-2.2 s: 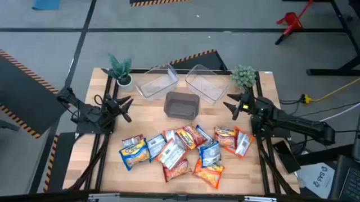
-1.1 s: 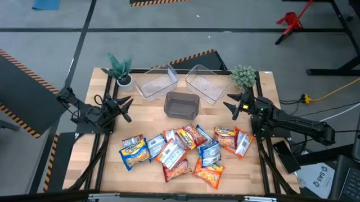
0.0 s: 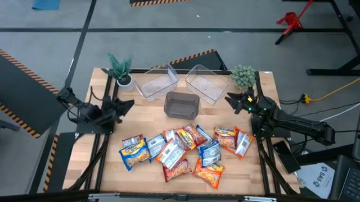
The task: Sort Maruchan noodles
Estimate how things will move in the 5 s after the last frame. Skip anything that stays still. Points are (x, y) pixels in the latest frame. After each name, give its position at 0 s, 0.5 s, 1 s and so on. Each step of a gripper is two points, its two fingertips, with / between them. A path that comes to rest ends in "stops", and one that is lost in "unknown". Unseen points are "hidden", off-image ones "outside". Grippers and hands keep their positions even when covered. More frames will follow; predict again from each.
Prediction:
blue and yellow noodle packet: (135, 154) (135, 154) (135, 154) (135, 154) (135, 154) (135, 155) (134, 156) (133, 157) (135, 157) (144, 148) (155, 120)
robot's left gripper: (135, 101)/(135, 103) (130, 97)/(129, 98) (122, 89)/(119, 93) (136, 113)/(137, 121) (140, 132)/(141, 140) (142, 141)/(142, 147) (139, 146)/(139, 151) (140, 147)/(140, 151) (142, 150)/(142, 151) (150, 142)/(150, 143) (157, 108)/(157, 108)
robot's right gripper: (225, 97)/(228, 93) (226, 94)/(229, 92) (226, 94)/(229, 92) (225, 97)/(227, 95) (223, 103)/(225, 100) stops

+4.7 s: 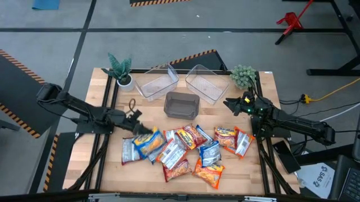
blue and yellow noodle packet: (149, 143) (159, 104) (161, 80) (160, 79) (158, 78) (158, 81) (159, 83) stops
robot's left gripper: (154, 131)/(154, 131) (157, 93)/(157, 93) (157, 72)/(157, 71) (159, 64)/(160, 64) (160, 70)/(160, 70) (163, 76)/(163, 76) (163, 79)/(164, 80) (165, 75)/(167, 78) (160, 69)/(163, 72) (148, 111)/(149, 116) (139, 137)/(139, 143)

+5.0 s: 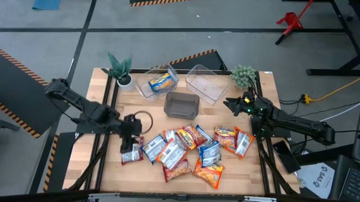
dark red noodle packet: (133, 150) (133, 150) (133, 150) (133, 148) (131, 146) (129, 148) (131, 143) (144, 120) (165, 103) (181, 95) (180, 99)
robot's left gripper: (139, 137)/(139, 143) (138, 147)/(138, 157) (135, 153)/(137, 165) (136, 149)/(138, 160) (133, 148)/(135, 153) (133, 153)/(133, 154) (136, 145)/(136, 145) (147, 120)/(147, 120) (169, 102)/(169, 102) (180, 93)/(180, 93) (179, 96)/(179, 96)

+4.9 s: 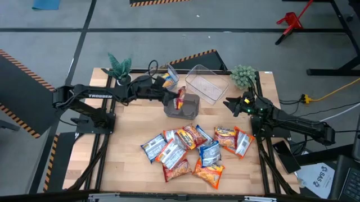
dark red noodle packet: (179, 98) (183, 101) (186, 104) (189, 106) (189, 106) (189, 106) (191, 106) (191, 106) (189, 109) stops
robot's left gripper: (179, 96)/(179, 96) (184, 100)/(184, 100) (188, 102)/(188, 102) (189, 104)/(189, 104) (189, 102)/(189, 102) (189, 102)/(189, 102) (192, 103)/(192, 103) (191, 103)/(191, 103) (191, 101)/(192, 101) (190, 88)/(189, 88) (172, 66)/(170, 68)
robot's right gripper: (223, 102)/(226, 99) (224, 101)/(227, 98) (224, 101)/(227, 98) (224, 101)/(227, 98) (224, 101)/(227, 98) (224, 101)/(227, 98) (224, 101)/(227, 98) (224, 101)/(227, 98) (224, 101)/(227, 98) (224, 98)/(227, 92) (208, 102)/(209, 94)

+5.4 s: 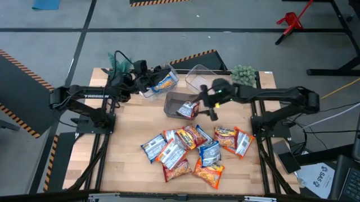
dark red noodle packet: (188, 109) (188, 109) (188, 109) (188, 109) (187, 108) (187, 107) (186, 103) (184, 103) (179, 105) stops
robot's right gripper: (195, 114)/(192, 104) (194, 123)/(189, 114) (192, 123)/(186, 111) (190, 121)/(186, 110) (190, 116)/(188, 111) (187, 111)/(187, 111) (182, 102)/(182, 102) (182, 96)/(182, 96) (176, 100)/(176, 100) (178, 100)/(178, 100) (176, 102)/(176, 102)

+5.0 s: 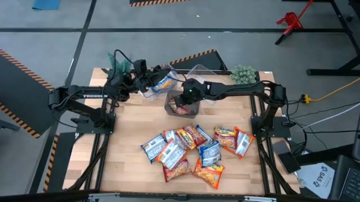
dark red noodle packet: (180, 107) (180, 110) (183, 114) (183, 114) (183, 115) (184, 115) (186, 115) stops
gray plastic container: (182, 104) (181, 107) (180, 111) (180, 111) (180, 111) (181, 111) (183, 112) stops
robot's left gripper: (170, 69)/(168, 71) (170, 68)/(168, 70) (173, 68)/(171, 70) (173, 69)/(171, 70) (175, 71)/(174, 73) (176, 72)/(175, 73) (176, 72)/(176, 73) (178, 75)/(178, 76) stops
robot's right gripper: (176, 102)/(176, 102) (183, 103)/(184, 103) (187, 111)/(191, 107) (189, 116)/(190, 110) (185, 115)/(185, 109) (189, 119)/(189, 113) (192, 113)/(192, 107) (195, 107)/(196, 101) (193, 95)/(194, 90) (199, 111)/(199, 107) (194, 103)/(194, 103)

